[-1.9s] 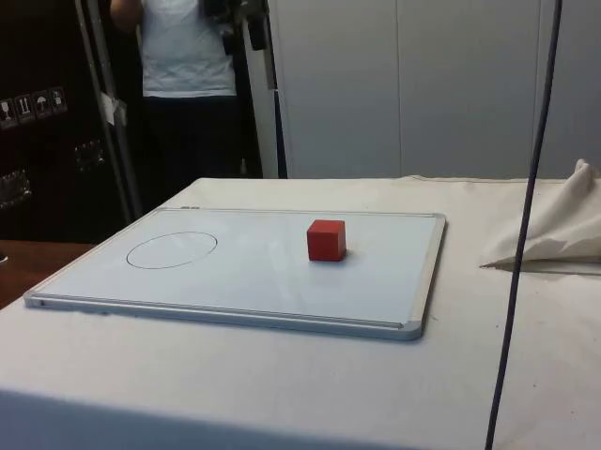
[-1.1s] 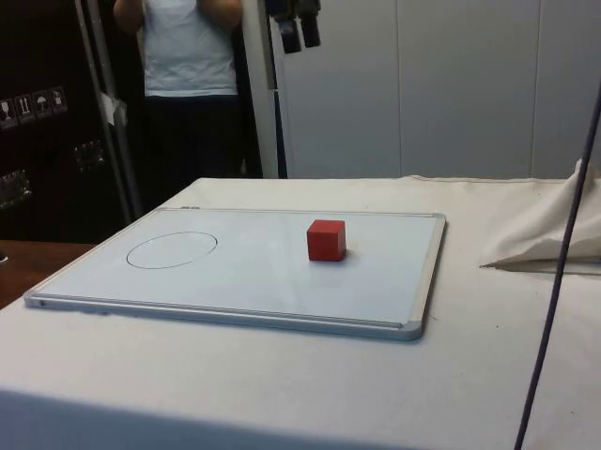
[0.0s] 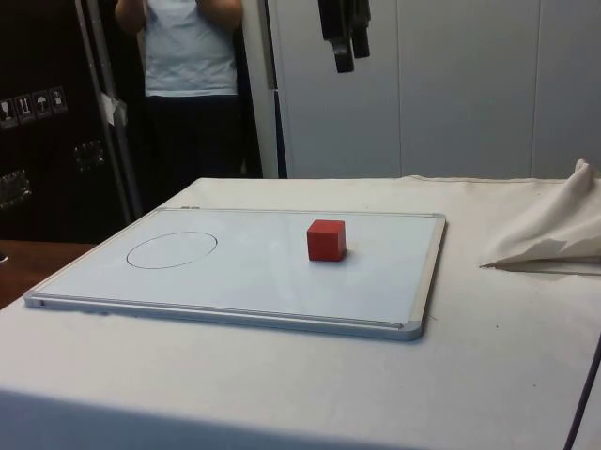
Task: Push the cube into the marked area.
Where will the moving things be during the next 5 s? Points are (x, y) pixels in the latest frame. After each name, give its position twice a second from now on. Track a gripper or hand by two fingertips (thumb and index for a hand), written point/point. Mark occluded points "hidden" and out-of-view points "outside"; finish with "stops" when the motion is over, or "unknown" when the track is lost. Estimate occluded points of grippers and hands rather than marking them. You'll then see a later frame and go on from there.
red cube: (327, 240) (327, 240) (327, 240) (327, 240) (327, 240) (327, 240) (327, 240) (327, 240) (327, 240) (327, 240) (313, 239)
robot gripper: (346, 70)/(362, 56) (357, 80)/(363, 74) (363, 94)/(365, 91) (363, 120)/(365, 116) (357, 156)/(358, 153) (353, 198)/(354, 194) (356, 231)/(357, 226) (360, 252)/(361, 247) (362, 243)/(362, 238) (351, 244)/(353, 239) (334, 241)/(335, 236)
hand on the left: outside (160, 2)/(170, 8) (157, 69)/(156, 82) (141, 115)/(134, 130) (130, 117)/(124, 133) (128, 106)/(123, 125) (145, 56)/(150, 71) (156, 0)/(166, 6) outside outside outside
hand on the right: outside outside (200, 80)/(208, 91) (203, 84)/(209, 97) (207, 87)/(213, 101) (191, 80)/(199, 95) (170, 50)/(174, 64) (171, 0)/(162, 6) outside outside outside

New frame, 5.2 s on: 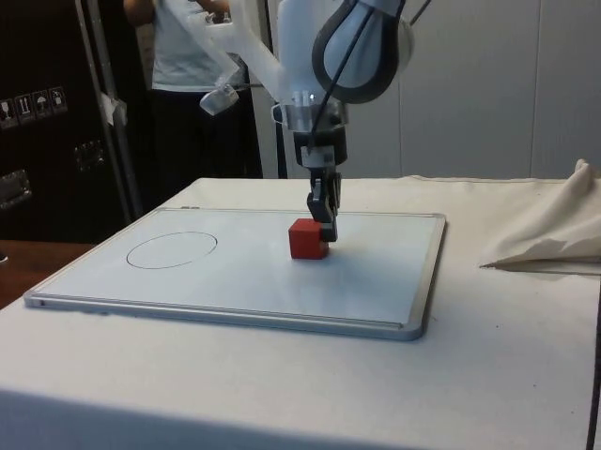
red cube: (309, 238) (292, 237) (270, 235) (244, 233) (219, 232) (207, 229) (198, 226) (192, 225) (191, 225) (187, 227) (182, 229)
robot gripper: (328, 240)/(330, 235) (311, 238)/(313, 233) (287, 238)/(290, 234) (260, 241)/(264, 237) (234, 244)/(237, 241) (228, 240)/(231, 236) (223, 233)/(227, 230) (220, 224)/(223, 221) (211, 216)/(213, 214) (201, 216)/(204, 213) (193, 216)/(196, 213)

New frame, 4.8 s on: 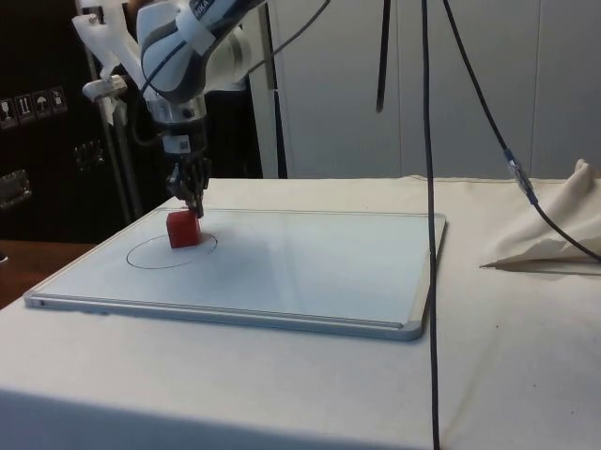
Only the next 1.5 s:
robot gripper: (195, 217)/(198, 215) (190, 214)/(193, 211) (193, 217)/(195, 214) (193, 198)/(196, 196)

